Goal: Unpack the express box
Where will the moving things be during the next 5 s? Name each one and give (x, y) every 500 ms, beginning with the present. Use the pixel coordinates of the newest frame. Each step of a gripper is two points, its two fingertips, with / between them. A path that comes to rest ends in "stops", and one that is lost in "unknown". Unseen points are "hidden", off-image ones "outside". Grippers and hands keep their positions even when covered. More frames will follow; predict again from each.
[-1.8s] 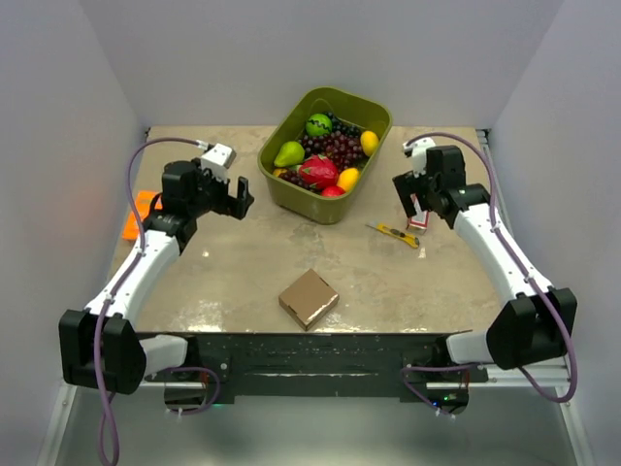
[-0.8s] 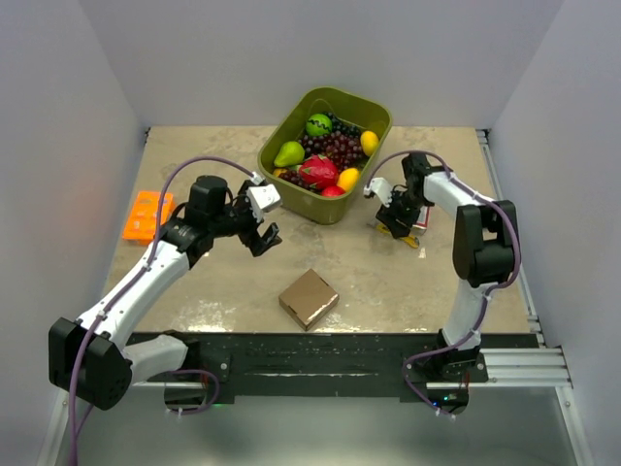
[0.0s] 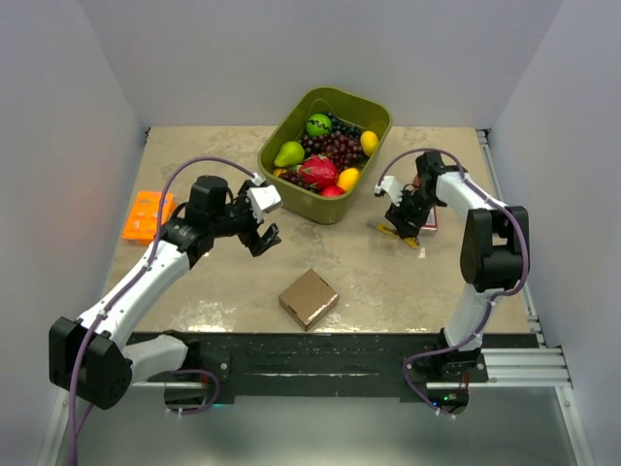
yellow utility knife: (396, 234) (396, 234) (377, 205) (363, 200) (350, 196) (338, 192) (331, 204) (332, 200) (335, 194) stops
robot's left gripper: (266, 211)/(281, 239) (266, 214)/(281, 242) (280, 196)/(291, 225) (318, 179)/(324, 206) (330, 186)/(335, 204) (334, 194)/(334, 196) (322, 207)/(322, 208) (320, 203)/(320, 204) (323, 196)/(323, 197) (317, 180)/(321, 204) (319, 186)/(321, 204)
robot's right gripper: (401, 238)/(407, 222) (403, 239)/(405, 234) (394, 214)/(396, 208) (372, 204)/(372, 197) (357, 196)/(357, 189) (350, 195)/(350, 188) (362, 167)/(379, 129) (349, 204)/(350, 179) (349, 201)/(349, 197) (360, 190)/(360, 186) (350, 196)/(350, 191)

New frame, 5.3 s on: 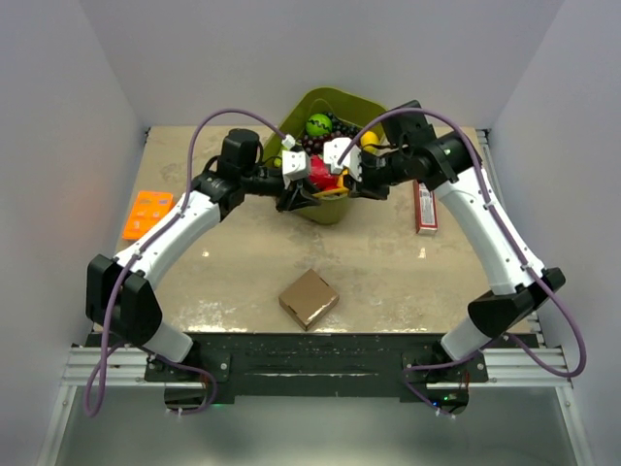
yellow utility knife: (336, 192) (338, 189) (340, 185) (341, 183) (341, 184) (353, 191) (383, 199) (394, 210) (397, 223) (396, 223) (393, 219)
robot's left gripper: (321, 194)/(322, 202) (327, 200)/(327, 201) (330, 199)/(329, 200) (330, 199)/(330, 200) (330, 200)/(330, 201) (311, 197)/(315, 220) (310, 253)/(292, 284) (326, 268)/(299, 291) (329, 278)/(304, 302) (340, 269)/(324, 288) (312, 275)/(309, 283)
robot's right gripper: (349, 194)/(349, 189) (349, 203)/(360, 173) (340, 205)/(342, 181) (332, 199)/(333, 184) (330, 194)/(330, 189) (348, 191)/(350, 188) (378, 191)/(381, 190) (392, 206)/(395, 205) (394, 223)/(397, 222) (392, 221)/(395, 220) (390, 218)/(393, 218)

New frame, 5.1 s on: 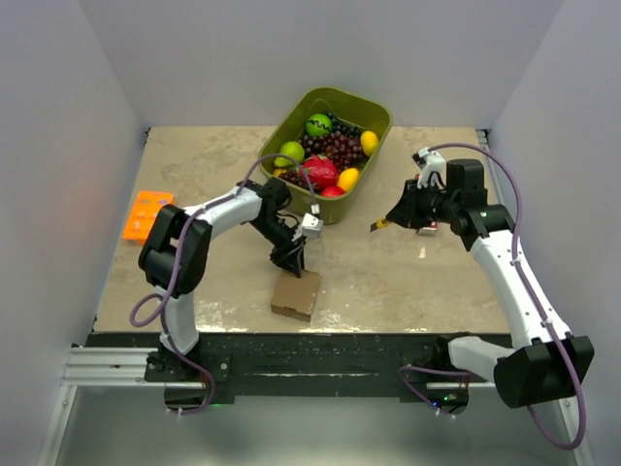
brown cardboard box: (296, 294) (289, 288) (290, 283) (290, 274) stops
yellow utility knife: (393, 218) (384, 226) (360, 208) (336, 197) (318, 203) (308, 208) (303, 212) (298, 219) (295, 224) stops
robot's left gripper: (304, 269)/(302, 275) (291, 264)/(291, 267) (283, 258)/(284, 259) (267, 251)/(270, 251) (272, 244)/(284, 246) (271, 252)/(284, 254) (274, 260)/(283, 261) stops
robot's right gripper: (389, 216)/(392, 215) (381, 223)/(384, 223) (353, 205)/(357, 203) (329, 191)/(332, 188) (311, 207)/(313, 204) (301, 211)/(303, 208) (293, 223)/(295, 220) (291, 225)/(293, 221) (288, 228)/(290, 224) (288, 231)/(290, 228) (286, 232)/(288, 229)

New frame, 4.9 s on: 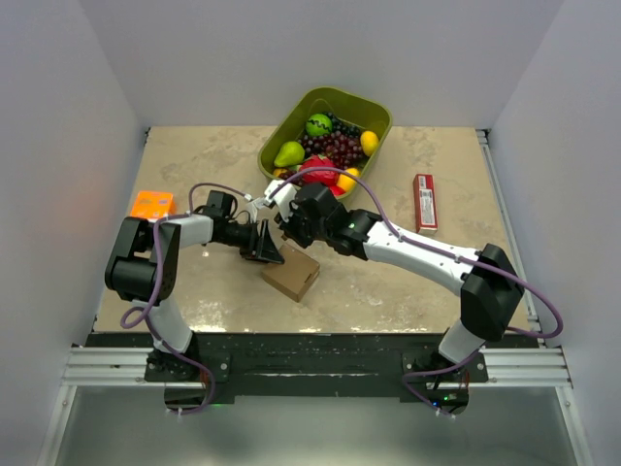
brown cardboard box: (290, 272) (290, 272) (291, 272) (291, 272) (291, 272) (292, 273) (293, 274) (289, 274) (284, 274) (291, 265) (305, 264)
robot's left gripper: (275, 261)/(283, 260) (275, 261)/(283, 261) (275, 261)/(283, 260) (275, 261)/(283, 260) (275, 262)/(283, 260) (277, 262)/(283, 260) (277, 263)/(283, 261) (277, 262)/(283, 259) (267, 255)/(272, 253) (267, 252)/(275, 249) (264, 255)/(272, 252)

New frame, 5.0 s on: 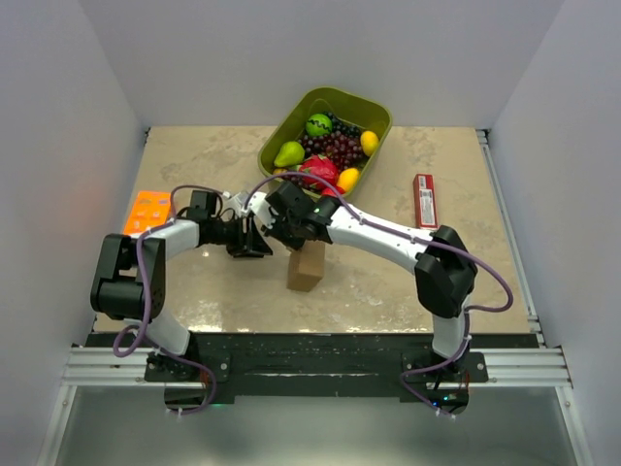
brown cardboard box: (307, 264) (330, 268) (330, 268) (329, 268) (313, 270) (310, 271) (307, 265) stops
yellow utility knife: (290, 236) hidden hidden (360, 247) (366, 223) (355, 190) (345, 195) (336, 204) (323, 214) (310, 223) (306, 220)
robot's left gripper: (263, 255)/(272, 252) (263, 251)/(272, 248) (289, 248)/(302, 246) (262, 234)/(277, 229) (257, 234)/(273, 230) (282, 262)/(295, 260) (285, 246)/(295, 251) (285, 248)/(293, 256) (286, 254)/(293, 257) stops
robot's right gripper: (286, 242)/(288, 238) (297, 238)/(298, 235) (361, 211)/(364, 207) (358, 253)/(360, 250) (357, 243)/(359, 239) (346, 187)/(349, 183) (339, 201)/(341, 198) (326, 206)/(328, 203) (314, 221)/(315, 217) (304, 229)/(305, 225) (301, 225)/(302, 221)

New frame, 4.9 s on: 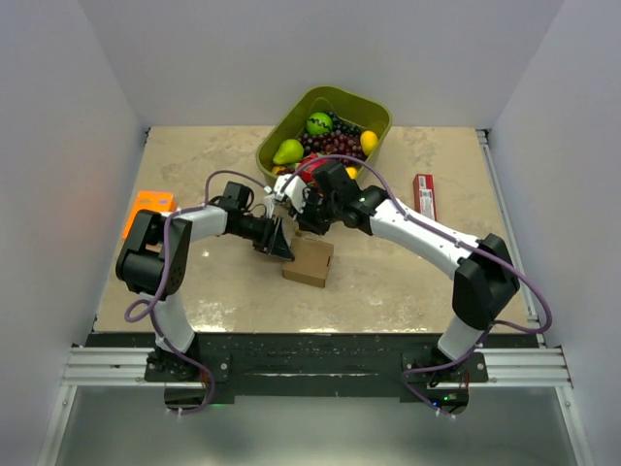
yellow utility knife: (307, 220) (305, 218) (304, 222) (304, 222) (305, 222) (306, 222) (312, 225) (324, 232) (336, 240) (346, 243) (363, 241)
robot's right gripper: (301, 226)/(302, 222) (297, 224)/(299, 220) (296, 228)/(297, 224) (297, 226)/(298, 223) (297, 227)/(298, 223) (300, 228)/(301, 224) (306, 228)/(308, 225) (324, 237)/(326, 234) (336, 246)/(338, 243) (342, 246)/(344, 243) (373, 247)/(375, 244)

